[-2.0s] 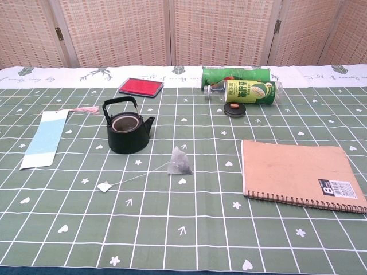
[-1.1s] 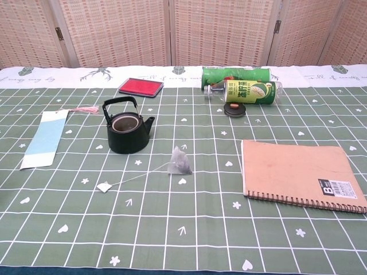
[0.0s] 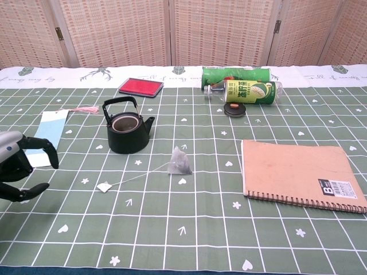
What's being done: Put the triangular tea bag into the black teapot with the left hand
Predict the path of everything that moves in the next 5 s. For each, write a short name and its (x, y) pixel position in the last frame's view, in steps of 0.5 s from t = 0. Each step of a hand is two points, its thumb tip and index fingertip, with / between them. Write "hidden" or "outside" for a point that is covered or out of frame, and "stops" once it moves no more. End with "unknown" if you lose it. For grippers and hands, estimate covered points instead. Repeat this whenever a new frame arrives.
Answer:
triangular tea bag: (179, 163) (179, 163) (179, 163) (179, 163) (179, 163) (179, 163) (179, 163) (179, 163) (178, 162) (174, 160) (159, 146)
left robot hand: (48, 185)/(56, 167) (74, 191)/(81, 173) (90, 198)/(98, 180) (97, 194)/(103, 180) (100, 192)/(104, 182) (102, 191)/(105, 183) (103, 191)/(103, 184) (103, 186)/(104, 182) (105, 163)/(107, 159) (117, 116)/(118, 111) (127, 82)/(128, 77)

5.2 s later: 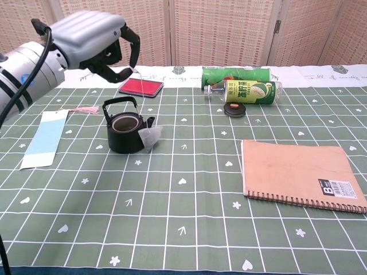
triangular tea bag: (150, 137) (150, 121) (150, 106) (137, 103) (127, 96) (123, 117) (124, 119) (124, 119) (124, 120) stops
left robot hand: (130, 71)/(132, 66) (136, 49)/(138, 45) (132, 33)/(134, 29) (120, 25)/(122, 21) (100, 23)/(103, 18) (93, 44)/(95, 40) (91, 68)/(94, 63) (79, 105)/(81, 100) (64, 139)/(67, 134) (62, 158)/(66, 151) (62, 152)/(71, 108)

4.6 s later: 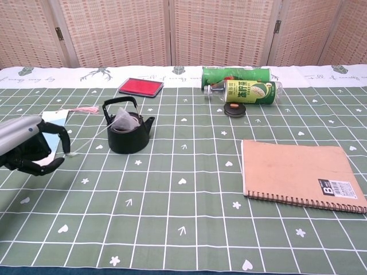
left robot hand: (63, 159)/(67, 152) (62, 151)/(71, 97) (87, 141)/(107, 98) (111, 135)/(134, 108) (107, 133)/(129, 113) (103, 135)/(124, 117) (106, 139)/(126, 121) (105, 146)/(125, 128) (107, 146)/(129, 128) (103, 130)/(126, 110) outside

